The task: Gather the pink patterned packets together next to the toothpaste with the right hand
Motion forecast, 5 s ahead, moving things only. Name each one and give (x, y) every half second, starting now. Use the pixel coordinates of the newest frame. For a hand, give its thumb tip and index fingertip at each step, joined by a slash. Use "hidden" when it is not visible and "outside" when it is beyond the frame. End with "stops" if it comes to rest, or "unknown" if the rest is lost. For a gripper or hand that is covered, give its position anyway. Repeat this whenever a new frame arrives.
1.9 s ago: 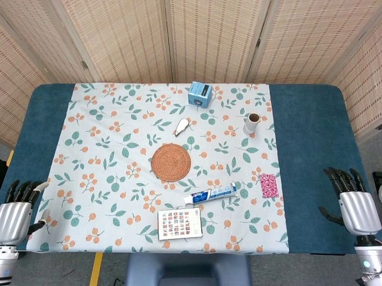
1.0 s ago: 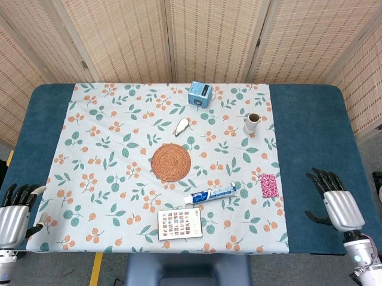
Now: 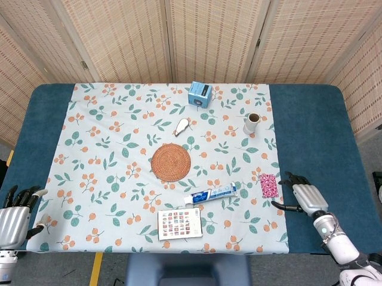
pink patterned packet: (269, 186) (269, 186) (264, 186) (250, 187) (245, 191) stops
pink patterned packet: (269, 186) (269, 186) (266, 186) (257, 186) (257, 187) (257, 187) (257, 187) (257, 187) (254, 182) (252, 179) (255, 184)
left robot hand: (47, 214)/(47, 191) (47, 214)/(47, 191) (46, 215)/(46, 191) (44, 216)/(45, 193) (45, 216)/(45, 193) (45, 217)/(46, 194) (46, 218)/(47, 194) (45, 219)/(46, 195) (43, 220)/(44, 196) stops
right robot hand: (272, 202)/(278, 183) (266, 201)/(274, 182) (259, 202)/(267, 183) (245, 205)/(251, 184) (246, 207)/(252, 186) (250, 201)/(256, 180) (253, 213)/(258, 193) (253, 218)/(257, 198) (251, 212)/(256, 192) (248, 208)/(254, 188) (250, 214)/(255, 194)

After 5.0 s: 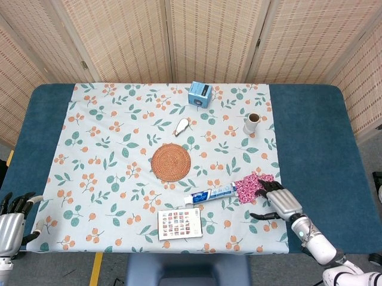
pink patterned packet: (255, 184) (254, 184) (252, 181) (247, 175) (247, 175) (246, 171) (245, 170) (244, 169) (242, 165) stops
right robot hand: (250, 214)/(255, 194) (251, 216)/(257, 197) (248, 209)/(255, 194) (244, 203)/(249, 185) (248, 205)/(253, 186) (245, 202)/(251, 183) (243, 200)/(249, 181) (243, 197)/(249, 179) (243, 193)/(249, 174) (255, 196)/(260, 174) (266, 199)/(265, 174)

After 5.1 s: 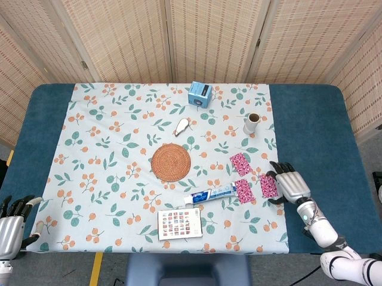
pink patterned packet: (268, 186) (268, 186) (268, 186) (268, 186) (269, 187) (266, 187) (255, 188) (245, 190) stops
right robot hand: (268, 200)/(266, 175) (267, 200)/(264, 173) (267, 200)/(265, 174) (267, 198)/(266, 173) (268, 198)/(267, 175) (266, 198)/(264, 175) (255, 199)/(252, 176) (247, 198)/(241, 174) (247, 188)/(242, 163) (246, 179)/(239, 153) (242, 175)/(235, 151)

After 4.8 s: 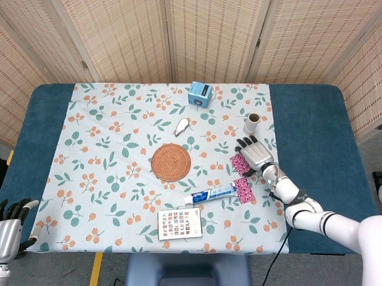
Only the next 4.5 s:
pink patterned packet: (241, 164) (241, 164) (241, 164) (242, 165) (245, 170) (247, 182) (245, 191) stops
right robot hand: (242, 175)/(235, 150) (243, 176)/(234, 152) (243, 176)/(234, 153) (244, 176)/(236, 153) (247, 181)/(240, 158) (249, 193)/(244, 169) (246, 202)/(242, 178) (244, 203)/(240, 179) (245, 203)/(239, 176) (247, 202)/(240, 173)

